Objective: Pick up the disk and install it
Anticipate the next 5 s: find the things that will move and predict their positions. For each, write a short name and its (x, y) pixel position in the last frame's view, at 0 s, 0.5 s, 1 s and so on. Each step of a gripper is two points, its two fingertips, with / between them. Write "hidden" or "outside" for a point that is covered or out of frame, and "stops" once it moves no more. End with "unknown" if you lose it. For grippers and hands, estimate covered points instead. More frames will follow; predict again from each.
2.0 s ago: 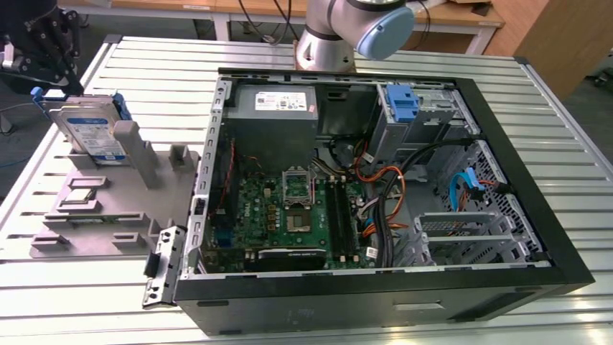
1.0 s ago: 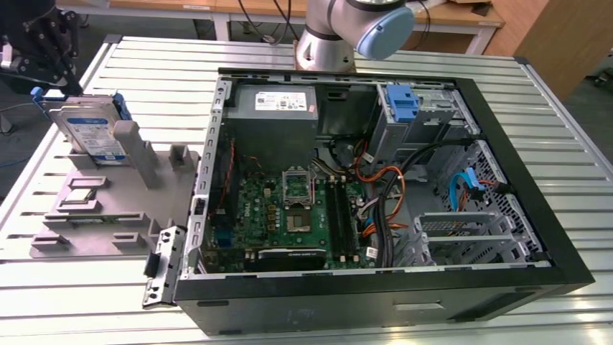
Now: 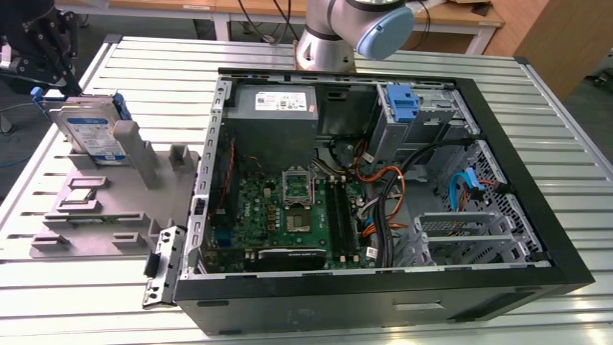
black robot gripper: (73, 96)/(76, 93) (71, 97)/(77, 92) (69, 99)/(78, 90) (66, 101)/(80, 86) (64, 103)/(81, 83) (61, 106)/(83, 79) (60, 106)/(83, 79) (60, 106)/(83, 79) (62, 110)/(85, 81) (64, 113)/(86, 84) (66, 115)/(87, 86)

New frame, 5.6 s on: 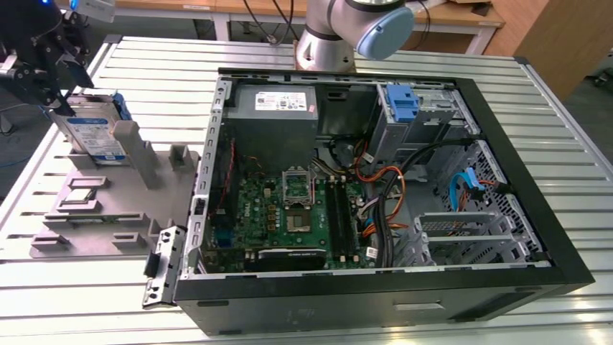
black robot gripper: (67, 116)/(87, 87) (68, 116)/(87, 87) (68, 116)/(87, 88) (69, 117)/(87, 88) (70, 117)/(87, 88) (70, 117)/(87, 88) (71, 118)/(89, 90) (74, 120)/(91, 93) stops

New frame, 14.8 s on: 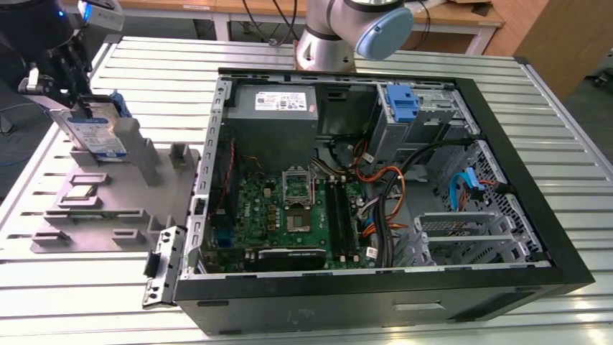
hard drive in blue caddy: (91, 127) (91, 127) (91, 127) (91, 127) (89, 124) (88, 122) (87, 120) (85, 119) stops
black robot gripper: (84, 118)/(91, 103) (84, 118)/(91, 103) (84, 118)/(91, 103) (84, 117)/(91, 103) (82, 115)/(88, 100) (80, 112)/(86, 98) (78, 109)/(85, 95) (77, 107)/(83, 93) stops

